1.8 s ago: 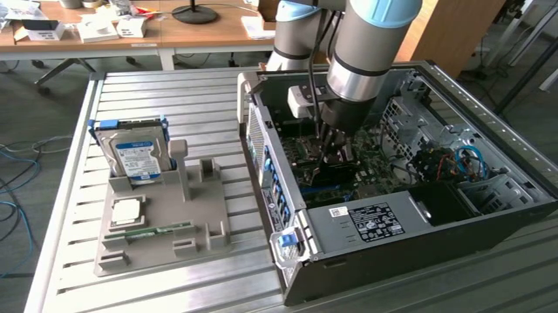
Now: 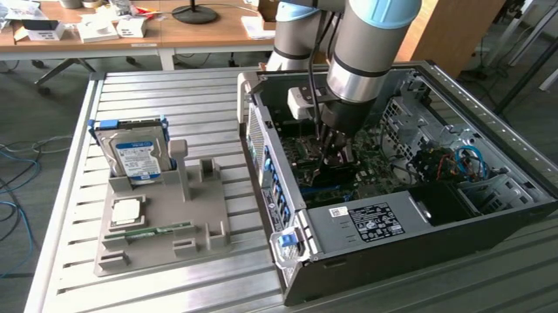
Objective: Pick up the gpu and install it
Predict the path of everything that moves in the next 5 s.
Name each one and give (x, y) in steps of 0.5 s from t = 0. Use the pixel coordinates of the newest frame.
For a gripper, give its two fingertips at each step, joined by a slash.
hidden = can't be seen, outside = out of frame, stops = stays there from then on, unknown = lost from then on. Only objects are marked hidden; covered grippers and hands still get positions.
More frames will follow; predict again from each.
gripper: (320, 179)/(320, 179) (319, 180)/(320, 180) (319, 181)/(319, 181) (319, 181)/(319, 181) (319, 182)/(319, 182) (319, 181)/(319, 181) (320, 178)/(320, 178) (321, 174)/(321, 174) (322, 170)/(322, 171) (323, 167)/(323, 167) (324, 165)/(324, 165)

